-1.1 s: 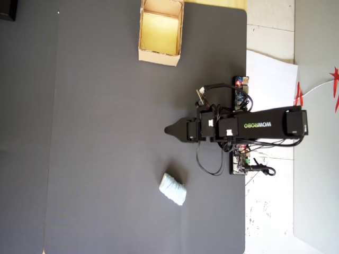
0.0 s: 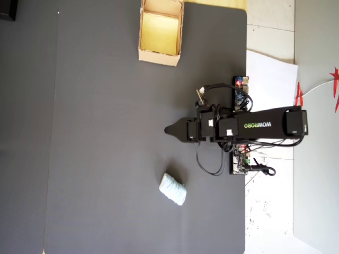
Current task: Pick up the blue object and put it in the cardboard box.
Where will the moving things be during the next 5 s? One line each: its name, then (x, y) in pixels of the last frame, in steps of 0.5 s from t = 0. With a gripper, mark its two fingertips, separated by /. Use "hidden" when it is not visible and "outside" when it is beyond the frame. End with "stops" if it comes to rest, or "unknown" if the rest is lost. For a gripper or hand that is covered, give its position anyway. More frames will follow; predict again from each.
light blue yarn spool: (173, 189) (173, 189) (173, 189) (173, 189) (173, 189) (173, 189) (173, 189) (173, 189) (172, 190) (169, 189) (166, 185)
black robot gripper: (165, 130)/(167, 130) (165, 130)/(167, 130) (165, 130)/(167, 130) (165, 130)/(167, 130) (166, 143)/(169, 142) (167, 161)/(172, 158) (168, 178)/(176, 170) (169, 195)/(179, 182) (168, 199)/(179, 186) (164, 197)/(175, 186) (158, 192)/(169, 184)

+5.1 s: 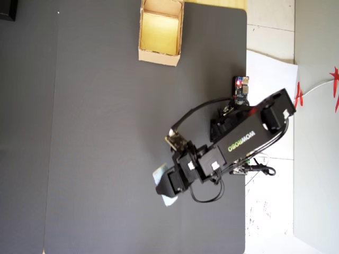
light blue yarn spool: (166, 185) (162, 158) (161, 115) (161, 72) (159, 42) (156, 20) stops
black robot gripper: (157, 191)/(168, 184) (151, 159)/(162, 158) (153, 111)/(162, 115) (155, 63)/(161, 73) (157, 30)/(162, 46) (161, 7)/(163, 30) (150, 35)/(154, 56) (143, 113)/(151, 119) (157, 129)/(160, 130) (163, 132)/(166, 132) (164, 132)/(167, 132)

